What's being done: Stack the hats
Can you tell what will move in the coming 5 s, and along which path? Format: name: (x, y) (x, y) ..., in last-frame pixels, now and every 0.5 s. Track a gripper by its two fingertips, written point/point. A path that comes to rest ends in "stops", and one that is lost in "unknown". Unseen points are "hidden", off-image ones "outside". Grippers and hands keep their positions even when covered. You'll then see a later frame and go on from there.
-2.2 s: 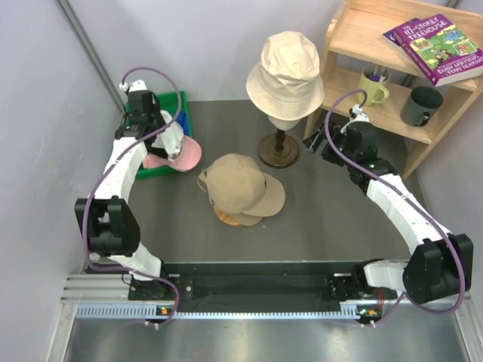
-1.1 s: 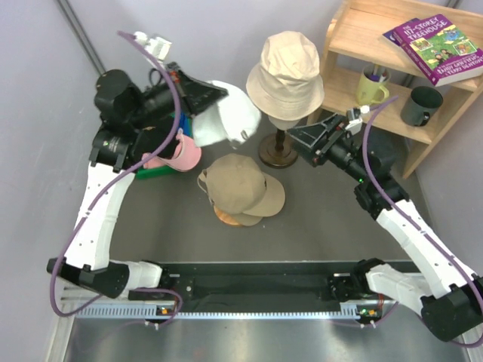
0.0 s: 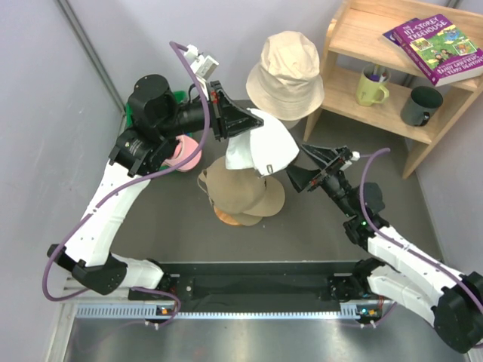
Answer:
white baseball cap: (261, 143) (262, 149) (262, 153) (249, 153) (235, 152) (233, 139) (240, 132) (227, 144) (226, 165) (233, 173) (239, 177)
robot's left gripper: (263, 121)/(263, 121) (265, 129)/(265, 129) (251, 140)/(251, 140) (196, 142)/(220, 153) (127, 126)/(161, 117) (109, 118)/(142, 103) (104, 112)/(137, 95) (91, 105)/(126, 88) (91, 107)/(126, 90) (129, 107)/(162, 99) (161, 129)/(189, 125)
robot's right gripper: (300, 145)/(284, 162) (295, 141)/(279, 158) (287, 145)/(287, 145) (286, 136)/(286, 136) (267, 130)/(267, 130) (255, 109)/(255, 109) (260, 119)/(260, 119) (212, 133)/(212, 133) (244, 149)/(244, 149) (263, 155)/(263, 155) (270, 161)/(270, 161)

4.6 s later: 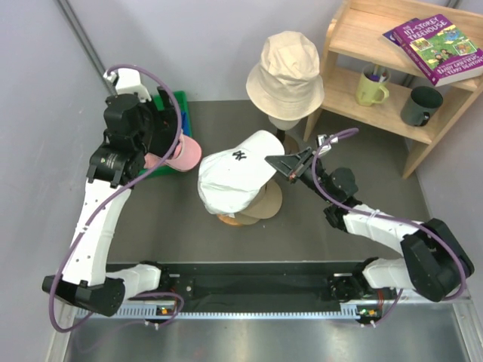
white baseball cap: (236, 173) (241, 179) (244, 182) stops
black baseball cap: (155, 137) (155, 137) (155, 137) (155, 137) (155, 137) (156, 135) (157, 130) (157, 115) (172, 95) (210, 116) (228, 146)
robot's left gripper: (141, 112)/(173, 105) (166, 137)/(193, 132) (180, 151)/(204, 147) (182, 163)/(206, 158) (166, 148)/(192, 141) (138, 149)/(162, 141) (144, 135)/(153, 132) (147, 127)/(147, 127) (147, 94)/(147, 94) (196, 125)/(196, 125) (201, 146)/(201, 146)
robot's right gripper: (267, 156)/(267, 156) (271, 164)/(271, 164) (276, 171)/(276, 171) (276, 172)/(277, 176) (297, 163)/(304, 172) (314, 147)/(330, 157) (308, 132)/(324, 142) (306, 121)/(322, 129) (297, 104)/(315, 106) (278, 117)/(293, 114) (275, 124)/(289, 119)

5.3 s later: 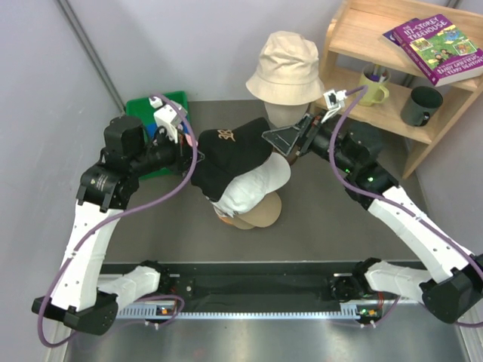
black baseball cap: (229, 155) (234, 152) (246, 141) (226, 161) (230, 175) (241, 176) (247, 178) (249, 179) stops
robot's left gripper: (203, 155)/(203, 155) (205, 160)/(206, 161) (142, 127)/(176, 124) (123, 117)/(157, 105) (120, 118)/(153, 105) (125, 125)/(158, 114) (170, 170)/(197, 168) (195, 191)/(217, 190) (191, 194)/(213, 191) (195, 194)/(217, 190) (194, 192)/(216, 188)
robot's right gripper: (263, 133)/(277, 130) (258, 138)/(258, 138) (283, 135)/(283, 135) (251, 149)/(251, 149) (263, 167)/(263, 167) (275, 171)/(275, 171) (282, 175)/(282, 175) (284, 177)/(284, 177) (285, 178)/(285, 178) (285, 179)/(285, 179) (289, 185)/(298, 191)

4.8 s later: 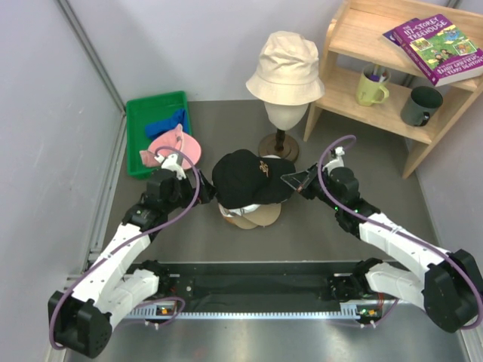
pink baseball cap: (173, 150) (173, 150) (173, 150) (173, 150) (174, 146) (179, 134) (189, 143) (189, 148) (189, 154) (204, 110) (233, 118)
robot's left gripper: (195, 194)/(216, 190) (190, 189)/(213, 185) (161, 154)/(190, 150) (145, 168)/(169, 158) (160, 152)/(160, 152) (158, 141)/(158, 141) (170, 151)/(170, 151) (170, 153)/(170, 153) (165, 157)/(170, 153) (134, 123)/(161, 109) (135, 110)/(163, 103)
robot's right gripper: (285, 180)/(286, 180) (307, 204)/(324, 213) (323, 174)/(343, 185) (321, 153)/(341, 164) (311, 120)/(332, 124) (232, 135)/(249, 120) (180, 193)/(191, 164) (183, 191)/(188, 168) (183, 168)/(183, 167) (220, 118)/(220, 118) (280, 98)/(280, 98)

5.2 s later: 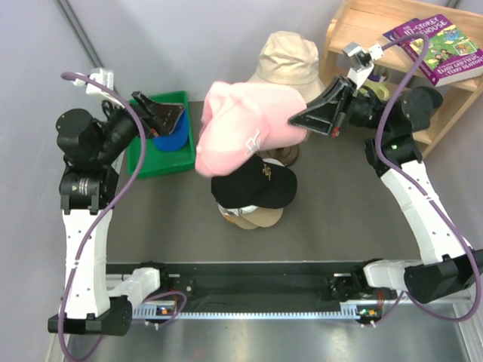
pink baseball cap: (246, 125) (246, 141) (227, 160) (246, 176) (251, 180) stops
robot's left gripper: (158, 105)/(182, 104) (147, 118)/(172, 111) (112, 131)/(142, 117) (111, 131)/(142, 119) (146, 150)/(174, 145) (179, 183)/(200, 178) (188, 186)/(206, 180) (192, 191)/(209, 184) (192, 191)/(209, 184) (172, 178)/(194, 170) (147, 157)/(173, 150)
robot's right gripper: (288, 117)/(288, 117) (287, 131)/(287, 131) (258, 152)/(258, 152) (281, 164)/(282, 164) (289, 174)/(289, 174) (289, 177)/(289, 177) (289, 178)/(289, 178) (290, 179)/(290, 179) (291, 180)/(300, 188) (304, 176)/(319, 187) (322, 150)/(340, 160)

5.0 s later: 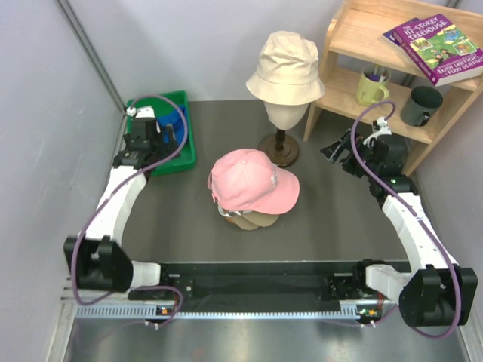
blue cap: (168, 128) (168, 128) (166, 130) (165, 131) (166, 125) (171, 104) (204, 105) (241, 114) (256, 115) (254, 120) (251, 121)
robot's left gripper: (147, 157)/(173, 150) (153, 126)/(176, 122) (152, 123)/(172, 121) (160, 125)/(160, 125) (147, 104)/(147, 104) (155, 92)/(155, 92) (192, 81)/(192, 81) (227, 89)/(227, 89) (243, 86)/(243, 86) (242, 90)/(242, 90) (240, 96)/(240, 96)
robot's right gripper: (322, 150)/(340, 160) (320, 138)/(337, 149) (318, 123)/(334, 135) (318, 123)/(333, 134) (313, 117)/(330, 126) (286, 111)/(300, 119) (261, 123)/(264, 137) (261, 147)/(252, 165) (268, 148)/(251, 167) (279, 147)/(259, 163) (277, 138)/(259, 149)

